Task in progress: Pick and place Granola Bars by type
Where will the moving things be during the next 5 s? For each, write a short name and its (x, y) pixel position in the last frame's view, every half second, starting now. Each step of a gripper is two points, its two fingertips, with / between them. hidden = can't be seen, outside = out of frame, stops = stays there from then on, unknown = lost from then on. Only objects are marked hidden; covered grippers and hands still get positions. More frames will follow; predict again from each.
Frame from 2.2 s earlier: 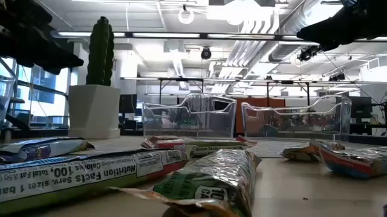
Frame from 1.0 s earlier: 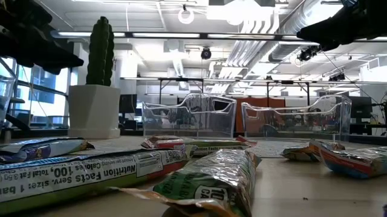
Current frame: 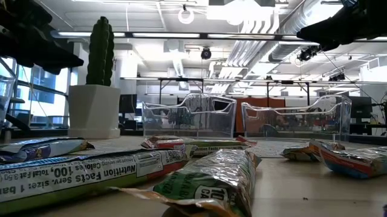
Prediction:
robot's left gripper: (84, 63)/(79, 59) (84, 63)/(79, 59) (84, 63)/(79, 59) (84, 63)/(79, 59) (84, 63)/(79, 59) (84, 63)/(79, 59) (84, 63)/(79, 59) (84, 63)/(79, 59) (84, 63)/(79, 59) (85, 61)/(80, 58) (89, 37)/(85, 30)

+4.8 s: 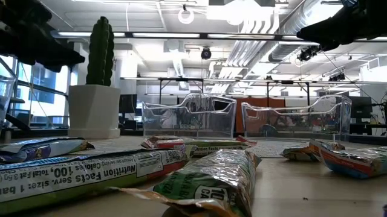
robot's left gripper: (85, 58)/(81, 55) (93, 19)/(91, 12) outside outside outside outside stops
robot's right gripper: (300, 34)/(298, 36) (300, 34)/(298, 36) (300, 34)/(298, 36) (300, 34)/(298, 36) (300, 34)/(298, 36) (300, 34)/(298, 36) (299, 17)/(297, 19) (296, 20)/(296, 22) outside (292, 18)/(268, 31) (322, 132)/(288, 132)

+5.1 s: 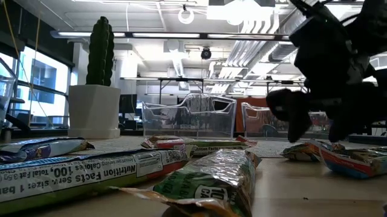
orange and blue granola bar: (312, 151) (302, 151) (290, 122) (276, 70) (280, 77) (293, 106) (285, 130) (284, 137) stops
red and green granola bar: (200, 145) (192, 145) stops
robot's right gripper: (326, 144)/(292, 143) (316, 165)/(293, 162) (291, 127)/(279, 127) (265, 64)/(264, 62) (274, 73)/(277, 72) (289, 113)/(292, 112) (286, 122)/(290, 121) (269, 100)/(273, 98) (254, 64)/(256, 63) (274, 45)/(263, 50) (338, 81)/(307, 85)

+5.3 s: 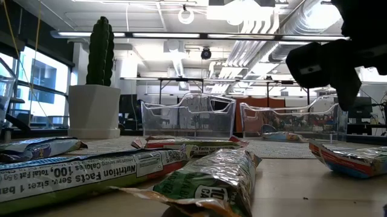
blue and red granola bar: (354, 161) (349, 156) (345, 150) (341, 123) (247, 41) (210, 46) (191, 86) (190, 108) (189, 130) (189, 134) (189, 134)
robot's left gripper: outside outside outside outside outside outside outside outside outside outside (158, 32)/(158, 29)
robot's right gripper: outside/(347, 105) outside/(359, 155) outside/(349, 170) (370, 157)/(358, 155) (235, 40)/(234, 38) (212, 49)/(213, 49) (190, 102)/(190, 102) (191, 126)/(192, 125) (192, 114)/(193, 111) (212, 39)/(211, 38) outside/(258, 3)

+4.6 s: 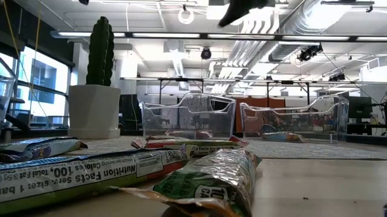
blue and purple granola bar: (36, 149) (36, 149) (36, 149) (36, 149) (36, 149) (36, 149) (35, 148) (58, 147) (77, 86) (41, 34) (4, 48)
robot's left gripper: outside (161, 40)/(160, 36) (172, 73)/(170, 68) (143, 80)/(148, 69) (94, 121)/(110, 113) (52, 130)/(70, 128) (51, 148)/(70, 146) (89, 150)/(97, 147) (106, 100)/(109, 95) (60, 44)/(62, 40) outside
robot's right gripper: (223, 25)/(222, 25) (268, 9)/(264, 13) (257, 35)/(254, 38) (257, 32)/(254, 36) (259, 34)/(255, 37) (260, 36)/(257, 39) (262, 38)/(258, 41) (261, 37)/(258, 41) (261, 37)/(258, 41) (259, 35)/(256, 38) (256, 31)/(253, 35)

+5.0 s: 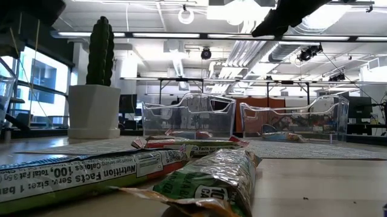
red and green granola bar: (192, 145) (192, 145) (192, 145) (192, 145) (192, 145) (192, 144) (194, 140) (196, 135) (192, 104) (186, 80) (189, 117)
robot's left gripper: outside outside outside (88, 20)/(85, 8) (149, 37)/(147, 32) (186, 102)/(181, 96) (174, 152)/(170, 152) (174, 152)/(171, 153) (184, 103)/(183, 105) (177, 77)/(178, 80) (179, 117)/(178, 119)
robot's right gripper: (256, 31)/(253, 35) (257, 31)/(253, 35) (255, 32)/(252, 35) (252, 35)/(249, 37) (251, 54)/(246, 53) (254, 59)/(250, 59) (258, 61)/(253, 61) (262, 62)/(256, 63) (267, 66)/(261, 67) (276, 72)/(269, 73) (276, 72)/(269, 72)

